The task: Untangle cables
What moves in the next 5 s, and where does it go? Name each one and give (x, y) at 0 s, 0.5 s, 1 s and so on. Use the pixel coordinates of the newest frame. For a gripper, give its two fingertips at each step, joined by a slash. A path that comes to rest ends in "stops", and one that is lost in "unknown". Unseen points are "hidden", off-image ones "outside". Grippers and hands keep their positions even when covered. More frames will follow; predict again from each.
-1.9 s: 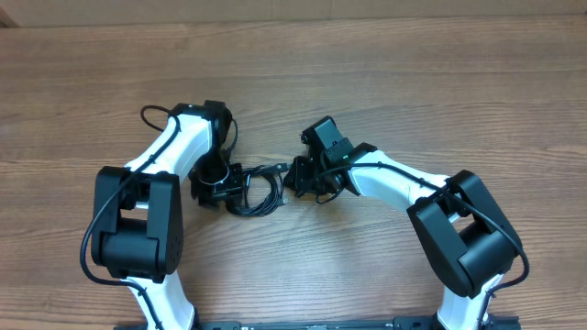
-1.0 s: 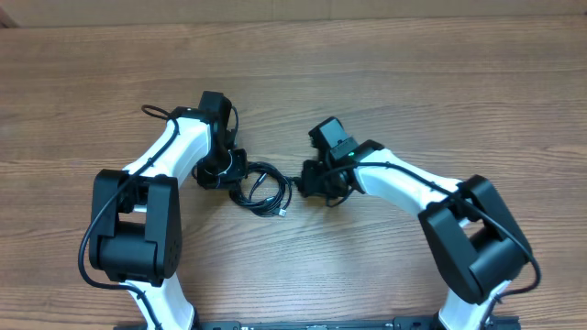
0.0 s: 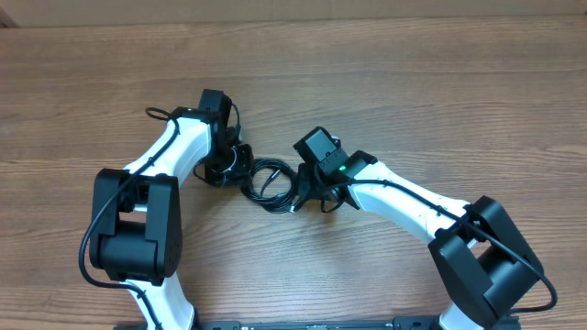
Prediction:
black coiled cable bundle: (271, 185) (274, 185) (276, 184) (277, 184) (281, 181) (283, 179) (293, 181) (301, 170) (291, 171) (281, 180) (280, 181)
robot's left gripper: (247, 182)/(250, 182) (245, 185)/(261, 180) (228, 186)/(251, 180) (238, 185)/(255, 181) (246, 176)/(258, 173) (250, 176)/(262, 173) (264, 184)/(269, 182) (272, 167)/(273, 167) (256, 172)/(257, 171) (244, 181)/(248, 179) (243, 179)/(249, 176)
robot's right gripper: (304, 185)/(315, 187) (309, 187)/(316, 189) (309, 189)/(317, 192) (306, 189)/(318, 192) (337, 188)/(343, 189) (330, 188)/(344, 190) (325, 192)/(339, 194) (342, 193)/(357, 195) (356, 167)/(373, 169) (326, 157)/(362, 157) (318, 190)/(322, 191)

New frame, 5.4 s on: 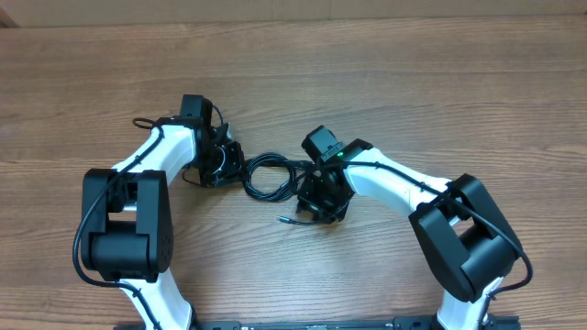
black coiled cable bundle: (280, 182) (280, 183) (285, 181) (289, 181) (288, 184) (287, 184) (287, 184) (287, 186) (285, 182) (290, 184) (294, 187)
robot's left gripper: (242, 178)/(247, 176) (243, 181)/(246, 179) (245, 181)/(247, 180) (251, 178)/(253, 178) (251, 178)/(253, 178) (250, 178)/(253, 178) (251, 178)/(253, 178) (251, 179)/(251, 179) (246, 173)/(246, 172) (253, 176)/(256, 175) (250, 179)/(260, 177)
robot's right gripper: (300, 213)/(312, 220) (319, 228)/(327, 233) (344, 216)/(359, 222) (355, 216)/(370, 219) (356, 211)/(374, 215) (315, 222)/(335, 231) (323, 242)/(324, 242) (342, 218)/(342, 218) (344, 189)/(361, 192) (316, 185)/(339, 192) (306, 182)/(320, 188)

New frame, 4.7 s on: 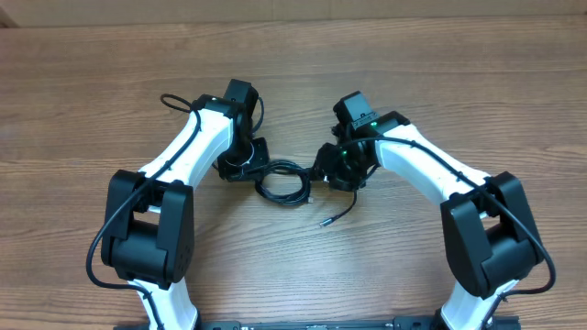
black coiled cable bundle: (294, 186) (293, 187) (293, 187) (293, 187) (293, 188) (294, 191) (294, 196) stops
robot's left gripper: (253, 178)/(257, 177) (255, 183)/(265, 181) (257, 193)/(265, 192) (257, 193)/(271, 191) (256, 192)/(268, 189) (255, 198)/(267, 197) (249, 186)/(266, 184) (258, 194)/(261, 194) (256, 189)/(270, 189) (253, 181)/(266, 181) (256, 170)/(262, 170)
robot's right gripper: (310, 179)/(327, 185) (303, 186)/(314, 190) (304, 183)/(311, 185) (308, 183)/(308, 183) (308, 188)/(312, 190) (309, 196)/(309, 196) (303, 190)/(316, 192) (311, 188)/(319, 190) (302, 190)/(314, 193) stops

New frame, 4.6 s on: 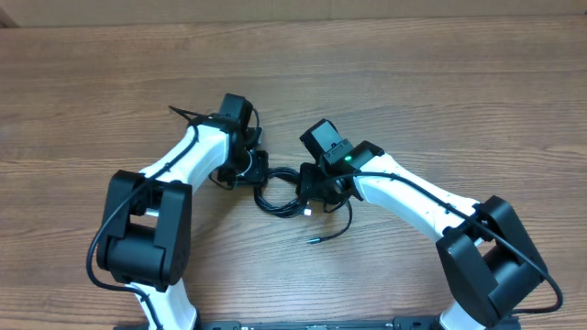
robot's left gripper: (251, 182)/(264, 181) (256, 170)/(262, 170) (251, 174)/(257, 173) (251, 170)/(259, 169) (252, 175)/(260, 174) (251, 177)/(259, 177) (251, 178)/(259, 177) (252, 180)/(261, 179) (256, 182)/(265, 181) stops
robot's right gripper: (300, 192)/(313, 194) (300, 189)/(313, 192) (300, 189)/(313, 192) (300, 189)/(313, 192) (300, 189)/(313, 192) (299, 190)/(312, 193) (304, 195)/(315, 197) (319, 195)/(332, 197) (318, 195)/(333, 196) (305, 188)/(324, 185) (314, 196)/(334, 194)

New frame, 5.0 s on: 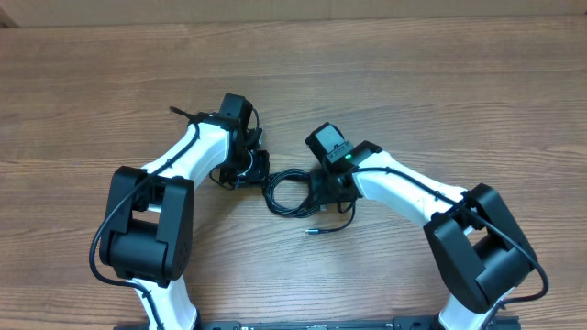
black coiled cable bundle: (298, 195) (308, 197) (317, 198) (317, 198) (317, 198) (318, 198) (318, 199) (312, 198) (292, 194) (261, 184) (265, 181)
robot's left gripper: (256, 185)/(266, 184) (259, 187)/(269, 186) (259, 193)/(269, 192) (268, 191)/(285, 189) (268, 192)/(285, 189) (268, 197)/(284, 195) (265, 200)/(283, 199) (264, 201)/(282, 200) (226, 198)/(245, 196) (185, 181)/(204, 177) (236, 161)/(254, 159)
robot's right gripper: (314, 196)/(334, 194) (333, 195)/(355, 194) (336, 193)/(358, 192) (336, 192)/(358, 191) (336, 192)/(358, 191) (333, 191)/(356, 190) (333, 191)/(355, 190) (333, 191)/(356, 190) (324, 195)/(346, 194) (334, 193)/(356, 191) (339, 188)/(364, 189)

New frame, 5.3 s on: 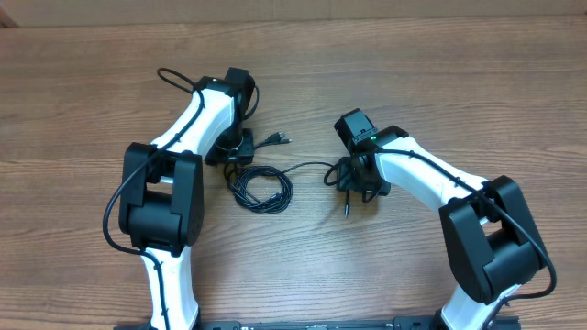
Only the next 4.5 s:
black coiled cable bundle: (269, 181) (266, 180) (265, 177) (265, 174) (267, 174) (269, 174) (267, 175) (268, 171) (269, 168) (262, 167)
robot's left gripper: (218, 165)/(239, 163) (207, 174)/(224, 171) (189, 183)/(211, 171) (221, 174)/(236, 168) (215, 183)/(230, 179) (217, 181)/(233, 177) (218, 179)/(235, 176) (218, 180)/(235, 176) (216, 179)/(233, 175) (177, 185)/(201, 178)
robot's right gripper: (345, 185)/(370, 187) (342, 185)/(369, 189) (342, 185)/(369, 189) (341, 185)/(369, 189) (341, 185)/(368, 188) (303, 164)/(329, 163) (279, 176)/(305, 169) (284, 172)/(301, 167) (296, 162)/(310, 159) (293, 163)/(307, 160)

